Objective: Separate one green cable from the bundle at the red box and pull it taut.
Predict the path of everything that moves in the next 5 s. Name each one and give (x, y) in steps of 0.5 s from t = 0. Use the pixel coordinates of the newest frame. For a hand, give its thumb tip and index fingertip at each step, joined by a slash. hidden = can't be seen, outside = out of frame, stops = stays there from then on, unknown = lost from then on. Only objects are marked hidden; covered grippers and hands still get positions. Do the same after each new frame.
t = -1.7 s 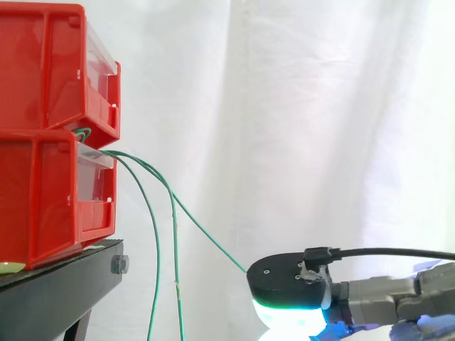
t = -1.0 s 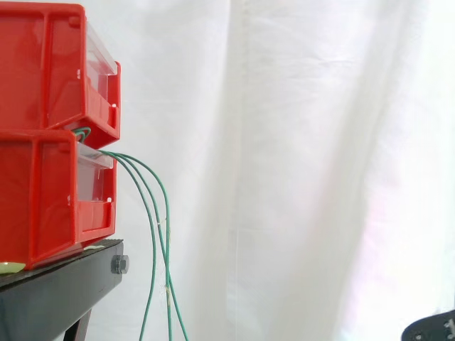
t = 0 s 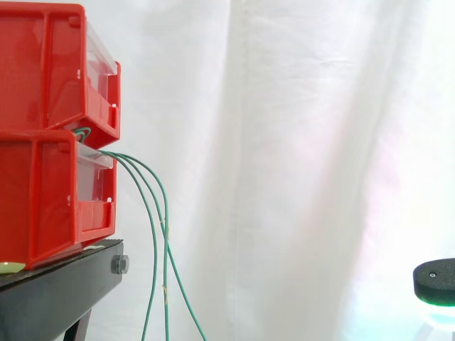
robot hand with glowing fingertips: (429, 318)/(401, 340) (432, 307)/(404, 340) (435, 299)/(406, 340) (434, 297)/(405, 340) (433, 296)/(404, 340) (432, 292)/(403, 340) (430, 286)/(402, 340) (429, 280)/(400, 340) (428, 276)/(398, 340) (428, 279)/(398, 340) (429, 284)/(399, 340)

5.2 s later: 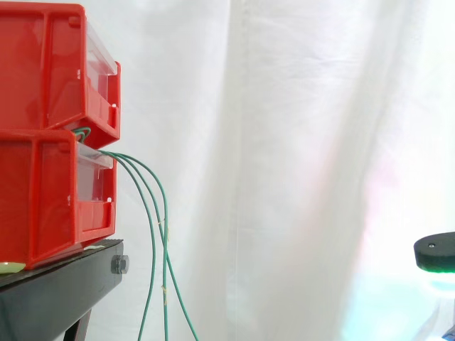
robot hand with glowing fingertips: (429, 286)/(400, 340) (430, 293)/(402, 340) (432, 306)/(403, 340) (419, 303)/(389, 340) (411, 302)/(380, 340) (411, 303)/(380, 340) (412, 307)/(382, 340) (415, 315)/(385, 340) (420, 326)/(390, 340) (424, 337)/(394, 340) outside

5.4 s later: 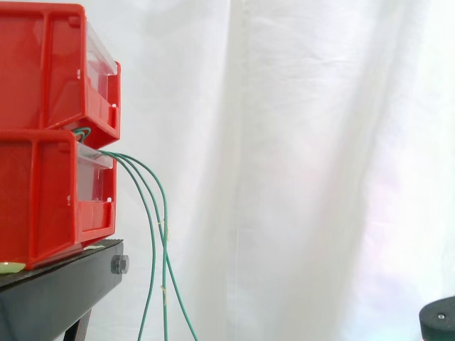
robot hand with glowing fingertips: outside outside outside outside (435, 340)/(406, 340) (433, 340)/(405, 340) (432, 340)/(403, 340) (429, 340)/(400, 340) (418, 323)/(389, 340) (412, 308)/(382, 340) (412, 307)/(382, 340)

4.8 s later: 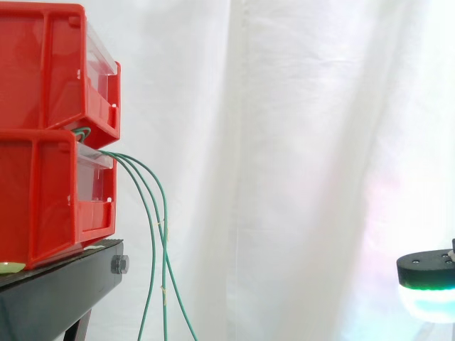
robot hand with glowing fingertips: (412, 306)/(382, 340) (411, 308)/(381, 340) (411, 312)/(381, 340) (411, 314)/(381, 340) (410, 316)/(381, 340) (410, 320)/(382, 340) (409, 316)/(380, 340) (408, 311)/(378, 340) (407, 309)/(377, 340) (407, 311)/(377, 340) (409, 321)/(381, 340)

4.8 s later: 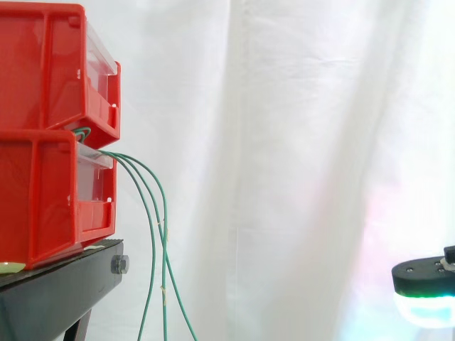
robot hand with glowing fingertips: (407, 313)/(377, 340) (413, 333)/(387, 340) (416, 337)/(390, 340) (415, 334)/(389, 340) (415, 333)/(389, 340) (419, 338)/(393, 340) (414, 333)/(387, 340) (386, 310)/(353, 340) (357, 275)/(323, 340) (335, 240)/(290, 323) (326, 223)/(273, 308)

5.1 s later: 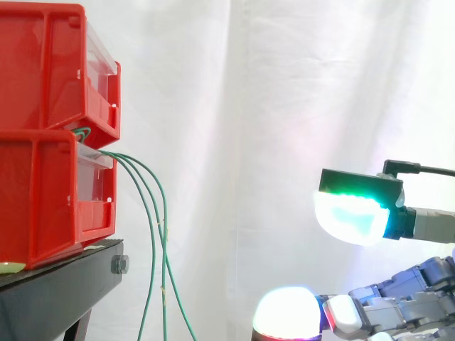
robot hand with glowing fingertips: (324, 220)/(271, 305) (320, 212)/(264, 298) (314, 196)/(255, 283) stops

